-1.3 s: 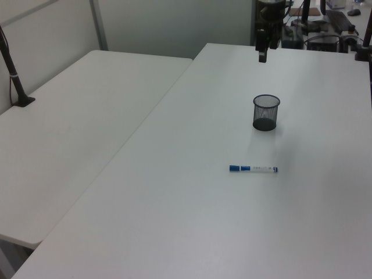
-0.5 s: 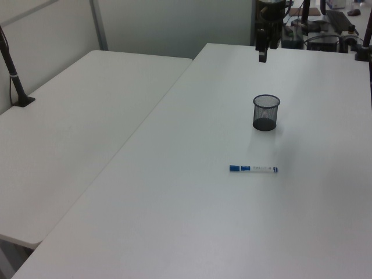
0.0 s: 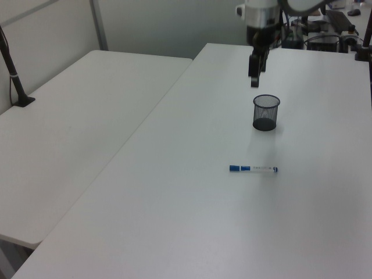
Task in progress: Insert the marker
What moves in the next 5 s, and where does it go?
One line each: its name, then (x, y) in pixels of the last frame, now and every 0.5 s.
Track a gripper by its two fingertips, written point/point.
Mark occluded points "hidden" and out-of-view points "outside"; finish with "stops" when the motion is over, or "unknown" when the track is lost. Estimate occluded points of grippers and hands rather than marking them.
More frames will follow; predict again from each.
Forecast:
blue and white marker: (253, 169) (253, 169) (253, 169) (253, 169) (251, 167) (248, 138) (253, 94) (263, 78) (262, 88) (260, 97) (262, 108)
gripper: (262, 72)/(255, 86) (241, 120)/(236, 137) (237, 153)/(234, 167) (233, 165)/(231, 175) (232, 168)/(231, 172) (222, 136)/(221, 139) (233, 81)/(230, 84) (250, 63)/(247, 65) (248, 72)/(246, 75) (246, 79)/(243, 83) (252, 65)/(239, 76)

